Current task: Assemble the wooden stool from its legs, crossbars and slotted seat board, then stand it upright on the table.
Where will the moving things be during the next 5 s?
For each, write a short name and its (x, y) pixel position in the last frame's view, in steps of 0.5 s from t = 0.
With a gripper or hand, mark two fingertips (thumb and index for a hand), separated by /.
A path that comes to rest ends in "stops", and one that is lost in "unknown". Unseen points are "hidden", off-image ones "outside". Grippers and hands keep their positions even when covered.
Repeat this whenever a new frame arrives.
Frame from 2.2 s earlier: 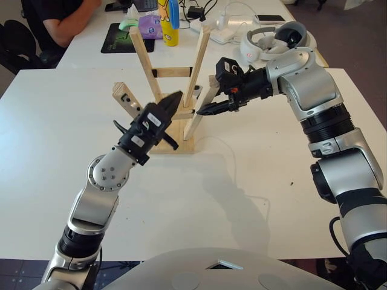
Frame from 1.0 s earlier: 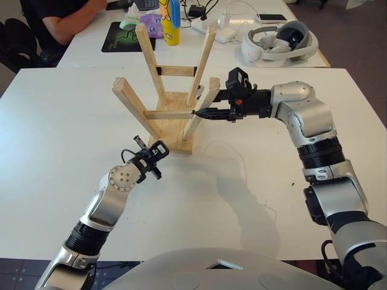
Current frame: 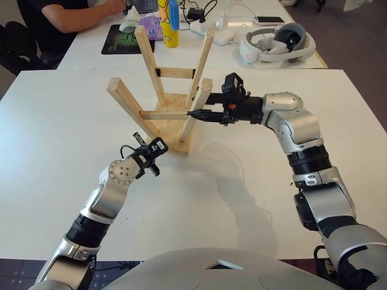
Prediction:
wooden stool: (167, 97) (172, 97) (171, 97) (171, 97) (171, 97) (171, 97) (171, 97) (171, 97) (171, 97) (169, 97) (179, 101)
left gripper: (159, 143)/(161, 145) (161, 141)/(163, 143) (159, 140)/(161, 143) (157, 139)/(159, 141) (158, 138)/(160, 140) (157, 137)/(159, 139) (157, 137)/(159, 139) (157, 137)/(159, 139) (157, 137)/(160, 139) (155, 155)/(157, 157) (154, 150)/(156, 152)
right gripper: (187, 113)/(193, 98) (209, 140)/(214, 125) (221, 58)/(227, 49) (202, 20)/(207, 15) (179, 37)/(183, 34) (175, 45)/(179, 42) outside outside (242, 28)/(246, 25) (207, 115)/(209, 112) outside
person's hand: (120, 2)/(126, 5) (130, 2)/(136, 4) stops

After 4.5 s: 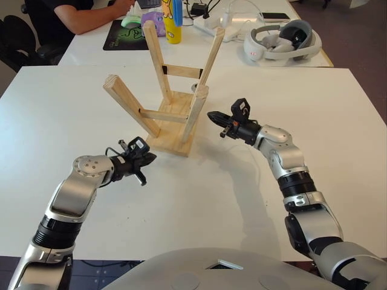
wooden stool: (169, 97) (179, 101) (189, 104) (195, 106) (197, 106) (199, 108) (201, 112) (204, 116) (203, 116) (202, 115) (200, 113)
left gripper: (155, 155)/(157, 157) (154, 150)/(156, 152) (153, 145)/(155, 147) (154, 143)/(156, 145) (156, 143)/(158, 146) (157, 145)/(159, 147) (155, 148)/(157, 150) (153, 150)/(155, 153) (151, 150)/(152, 152) (148, 148)/(149, 150) (145, 146)/(146, 148)
right gripper: (207, 115)/(209, 112) outside outside outside outside (238, 138)/(240, 135) (240, 147)/(242, 145) (243, 156)/(244, 154) (244, 158)/(246, 156) stops

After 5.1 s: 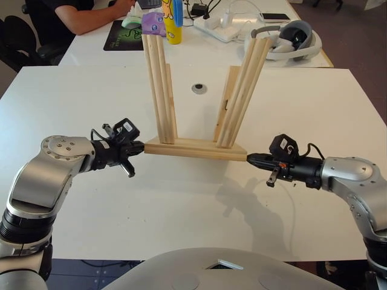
wooden stool: (200, 113) (203, 114) (206, 116) (207, 116) (206, 116) (204, 110) (205, 91) (204, 77) (192, 79) (180, 81) (178, 82)
left gripper: (145, 146)/(145, 148) (141, 146)/(142, 148) (137, 146)/(139, 149) (152, 154)/(154, 155) (159, 151)/(161, 153) (157, 144)/(159, 146) (152, 117)/(154, 119) (137, 80)/(140, 81) (107, 51)/(110, 51) (78, 22)/(81, 21) (85, 39)/(89, 39)
right gripper: (247, 159)/(247, 156) (254, 151)/(255, 149) (261, 144)/(263, 142) (246, 151)/(249, 148) (245, 151)/(248, 148) (245, 143)/(248, 140) (254, 114)/(257, 111) (266, 86)/(268, 83) (271, 74)/(275, 71) (277, 62)/(281, 60) (284, 57)/(287, 55)

